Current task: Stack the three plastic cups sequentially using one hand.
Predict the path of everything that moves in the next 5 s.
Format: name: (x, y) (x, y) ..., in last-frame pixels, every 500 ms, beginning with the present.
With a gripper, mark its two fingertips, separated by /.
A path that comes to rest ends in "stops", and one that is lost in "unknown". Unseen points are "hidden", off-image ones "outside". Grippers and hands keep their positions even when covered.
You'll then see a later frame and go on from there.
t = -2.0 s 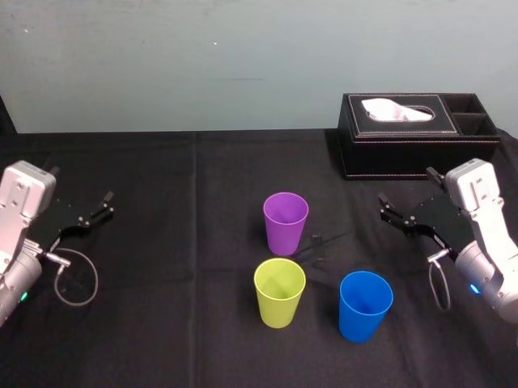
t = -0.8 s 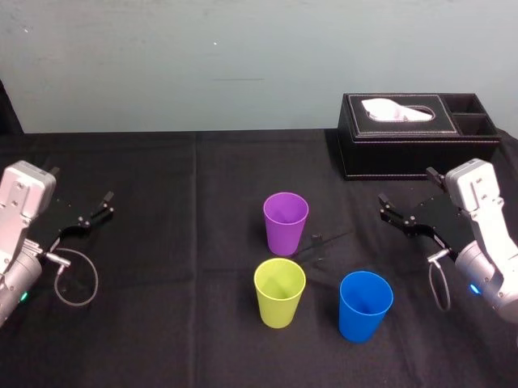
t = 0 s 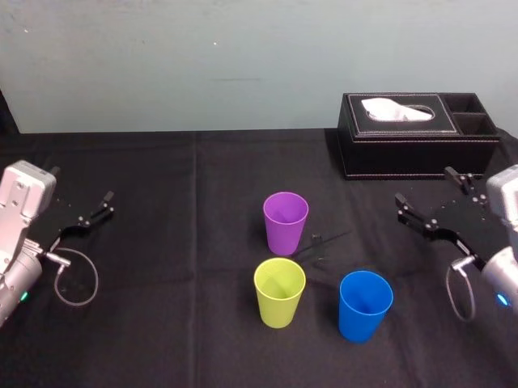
robot's right gripper: (397, 193)/(443, 169) (416, 212)/(462, 183) (423, 257)/(462, 217) (404, 305)/(436, 260) (382, 328)/(411, 284) (367, 330)/(396, 289) (358, 325)/(386, 285) (349, 317)/(377, 278) (337, 313)/(366, 275) (340, 310)/(363, 278) (341, 307)/(362, 279)

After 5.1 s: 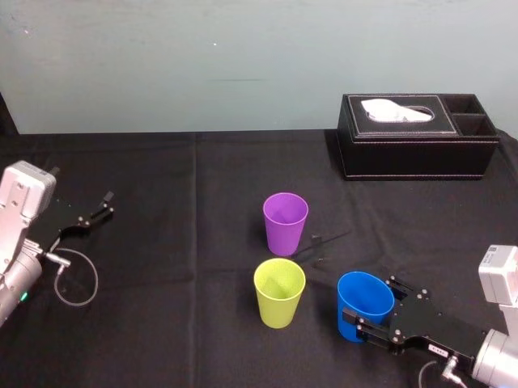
blue plastic cup: (363, 306) (366, 293) (366, 258) (348, 223) (321, 206) (304, 195) (298, 186) (295, 185) (292, 187) (290, 189) (287, 192)
robot's right gripper: (341, 307)/(362, 279) (342, 298)/(364, 270) (348, 257)/(371, 229) (321, 222)/(346, 193) (292, 205)/(317, 178) (278, 192)/(304, 167) (274, 184)/(299, 160) (271, 183)/(296, 159) (269, 186)/(294, 162) (267, 186)/(291, 164) (265, 191)/(288, 169)

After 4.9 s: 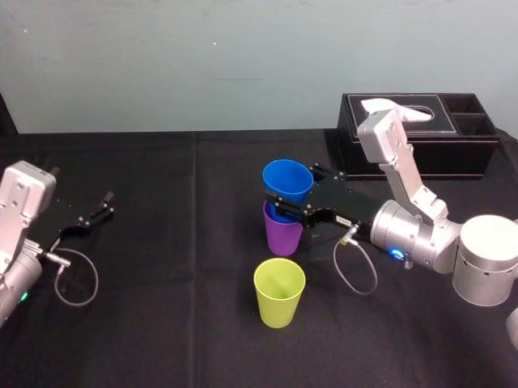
blue plastic cup: (287, 192) (287, 195) (286, 217) stops
robot's right gripper: (265, 190)/(289, 167) (265, 192)/(288, 170) (261, 196)/(293, 166) (261, 196)/(294, 166) (294, 217)/(325, 183) (312, 267)/(336, 224) (297, 311)/(318, 265) (290, 316)/(310, 270) (284, 311)/(306, 268) (276, 312)/(296, 268) (262, 310)/(283, 267)

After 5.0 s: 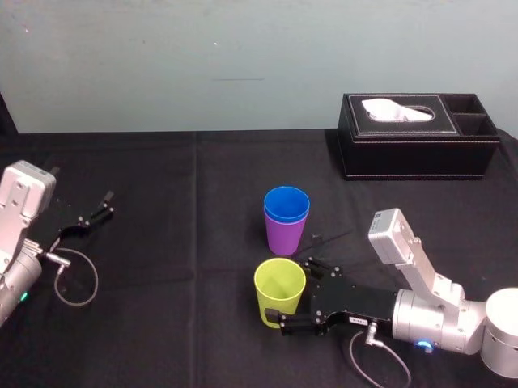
lime green plastic cup: (279, 292) (279, 292) (279, 292) (281, 289) (292, 266) (305, 217) (297, 186) (289, 179) (291, 175) (292, 175) (290, 180)
robot's right gripper: (262, 310)/(283, 267) (259, 308)/(279, 267) (261, 302)/(277, 271) (262, 302)/(277, 271) (273, 278)/(291, 248) (285, 223)/(306, 191) (274, 193)/(296, 165) (268, 184)/(290, 159) (270, 180)/(292, 155) (271, 180)/(293, 156) (270, 184)/(291, 161)

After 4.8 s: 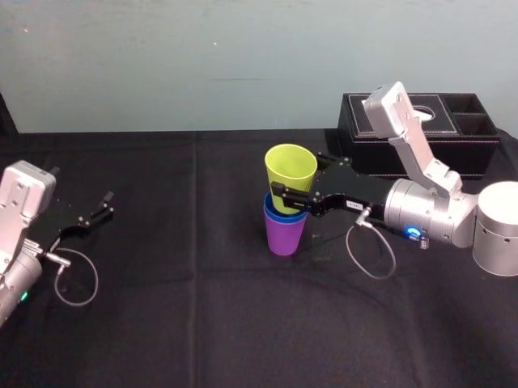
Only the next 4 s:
lime green plastic cup: (291, 178) (288, 184) (287, 193) (287, 203) (286, 212) stops
robot's right gripper: (270, 183)/(292, 159) (269, 189)/(290, 166) (268, 194)/(289, 170) (265, 198)/(294, 166) (265, 198)/(294, 166) (294, 187)/(327, 158) (345, 184)/(381, 158) (360, 198)/(396, 173) (359, 197)/(395, 171)

